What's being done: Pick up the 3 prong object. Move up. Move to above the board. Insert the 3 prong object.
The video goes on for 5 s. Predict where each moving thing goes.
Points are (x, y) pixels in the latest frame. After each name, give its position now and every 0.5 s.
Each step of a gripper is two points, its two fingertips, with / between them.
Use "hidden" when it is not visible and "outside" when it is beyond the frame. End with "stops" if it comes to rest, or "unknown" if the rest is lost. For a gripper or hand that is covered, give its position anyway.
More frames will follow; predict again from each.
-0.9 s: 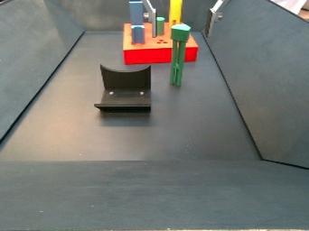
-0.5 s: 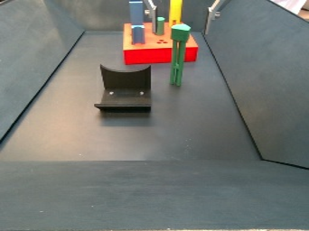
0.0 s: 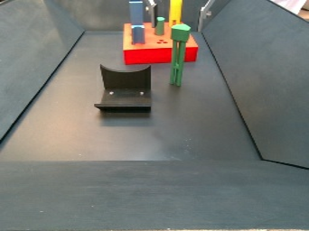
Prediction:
green three-prong object: (179, 54) (179, 54) (179, 54) (179, 54) (179, 54) (178, 47) (178, 35) (164, 13) (167, 1) (168, 0) hidden
gripper: (157, 27)/(196, 31) (162, 28)/(198, 33) (165, 35)/(200, 40) (171, 35)/(192, 38) (173, 35)/(188, 37) (172, 32)/(187, 34) (173, 13)/(189, 15) outside outside outside outside

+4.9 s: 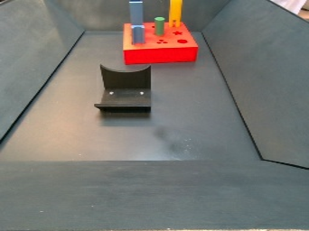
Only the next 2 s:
green three-prong object: hidden hidden (155, 4) (158, 12) (162, 19)

